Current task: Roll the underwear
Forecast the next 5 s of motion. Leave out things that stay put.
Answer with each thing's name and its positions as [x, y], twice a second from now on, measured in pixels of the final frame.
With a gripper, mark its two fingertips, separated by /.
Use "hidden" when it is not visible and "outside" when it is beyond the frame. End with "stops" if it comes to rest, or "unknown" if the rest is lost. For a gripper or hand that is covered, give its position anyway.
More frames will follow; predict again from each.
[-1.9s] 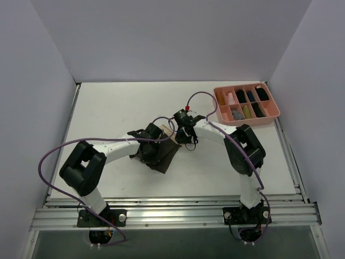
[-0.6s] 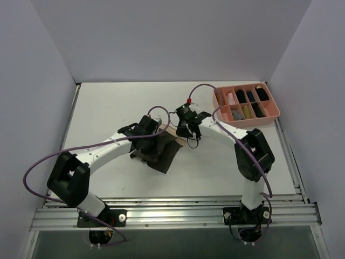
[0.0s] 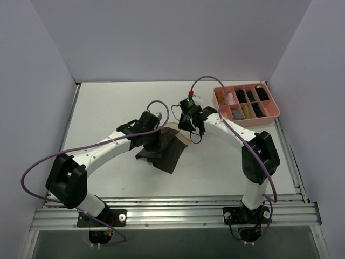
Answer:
dark olive underwear with beige waistband: [165, 148] [169, 147] [172, 151] [176, 156] [178, 162] [178, 163] [178, 164] stops
robot's left gripper: [162, 150]/[162, 150] [161, 134]/[161, 134] [173, 149]/[173, 149] [183, 162]/[183, 162] [181, 178]/[181, 178] [179, 182]/[181, 182] [186, 165]/[190, 165] [191, 160]/[195, 160] [190, 165]/[194, 165] [189, 168]/[192, 168] [191, 168]/[191, 168]
robot's right gripper: [180, 128]/[182, 128] [175, 119]/[177, 119] [189, 132]/[190, 133] [197, 146]/[199, 147] [201, 154]/[202, 155] [201, 155]/[204, 155] [205, 149]/[207, 150] [207, 156]/[208, 157] [205, 157]/[207, 158] [205, 154]/[207, 155] [206, 151]/[207, 152]

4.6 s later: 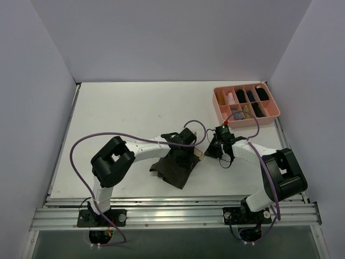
robot's right gripper: [205, 153]/[207, 154] [206, 149]/[207, 150] [206, 155]/[207, 156] [204, 153]/[205, 154] [206, 155]/[208, 156] [203, 156]/[204, 157] [202, 158]/[203, 158] [201, 156]/[203, 157] [201, 155]/[203, 156] [201, 152]/[206, 155] [198, 155]/[200, 157]

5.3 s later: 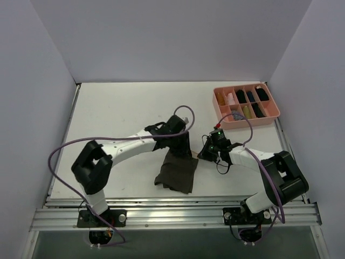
dark olive underwear with beige waistband: [177, 170] [175, 167] [174, 163] [174, 162] stops
robot's left gripper: [186, 155]/[191, 155] [169, 140]/[171, 140] [171, 147]/[173, 147] [170, 141]/[172, 140] [159, 139]/[164, 138] [149, 178]/[155, 175] [151, 176]/[156, 172] [151, 178]/[156, 174] [152, 180]/[157, 176] [157, 179]/[157, 179] [154, 185]/[154, 185]
robot's right gripper: [199, 156]/[200, 156] [192, 150]/[193, 151] [189, 145]/[190, 146] [189, 146]/[194, 147] [185, 157]/[190, 157] [186, 171]/[191, 171] [187, 176]/[191, 177] [187, 161]/[192, 162] [168, 148]/[172, 148] [164, 149]/[168, 149] [162, 148]/[166, 148]

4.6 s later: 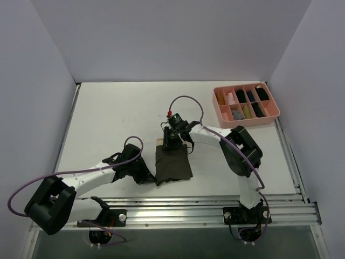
robot's left gripper: [156, 180]/[156, 180] [153, 185]/[153, 185] [154, 162]/[158, 159] [165, 154]/[168, 152] [163, 155]/[166, 153] [161, 149]/[165, 147] [155, 181]/[159, 179] [154, 182]/[159, 180] [156, 174]/[161, 172] [153, 186]/[158, 183] [148, 167]/[155, 164]
robot's right gripper: [163, 149]/[168, 149] [161, 148]/[166, 148] [170, 148]/[175, 148] [187, 169]/[192, 169] [190, 173]/[193, 173] [190, 169]/[194, 169] [188, 172]/[192, 172] [189, 172]/[193, 173] [179, 168]/[183, 168] [183, 175]/[187, 175] [184, 160]/[188, 160]

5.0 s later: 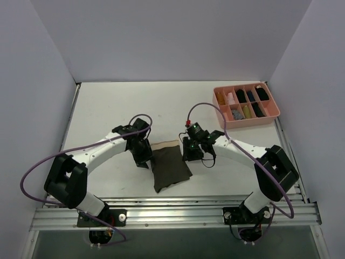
dark olive underwear with beige waistband: [169, 165] [169, 165] [169, 165] [169, 165] [170, 163] [169, 160] [170, 159] [171, 162] [171, 164] [171, 159] [171, 153]
robot's left gripper: [148, 167]/[154, 164] [146, 144]/[151, 141] [153, 139]/[158, 137] [146, 151]/[152, 148] [150, 150]/[155, 148] [151, 146]/[157, 144] [152, 145]/[157, 143] [154, 140]/[159, 138] [150, 137]/[155, 134] [149, 151]/[154, 148] [161, 145]/[162, 144]
robot's right gripper: [184, 160]/[188, 160] [190, 146]/[194, 146] [197, 146]/[202, 146] [194, 149]/[198, 149] [173, 161]/[177, 160] [175, 158]/[180, 157] [152, 165]/[156, 163] [156, 175]/[159, 173] [159, 162]/[163, 161] [181, 146]/[185, 146] [191, 147]/[196, 147]

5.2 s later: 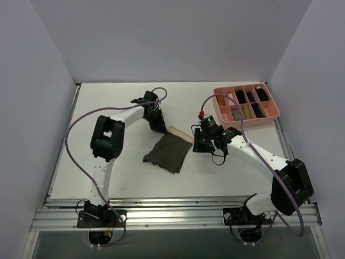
dark olive underwear with beige waistband: [170, 150] [171, 145] [171, 141] [172, 142] [174, 142] [179, 146] [185, 151] [192, 158] [194, 162] [188, 160] [183, 162]
robot's left gripper: [167, 132]/[167, 132] [156, 130]/[162, 129] [158, 143]/[164, 143] [170, 151]/[176, 153] [174, 154]/[181, 157] [174, 157]/[181, 160] [180, 162]/[180, 162] [200, 173]/[200, 173] [195, 178]/[195, 178] [193, 170]/[193, 170] [191, 172]/[191, 172]
robot's right gripper: [194, 150]/[198, 150] [197, 145]/[204, 147] [194, 136]/[200, 140] [195, 138]/[199, 140] [197, 137]/[199, 139] [198, 137]/[199, 139] [201, 139]/[202, 139] [221, 152]/[222, 153] [217, 148]/[218, 148] [205, 138]/[207, 138] [200, 139]/[202, 139]

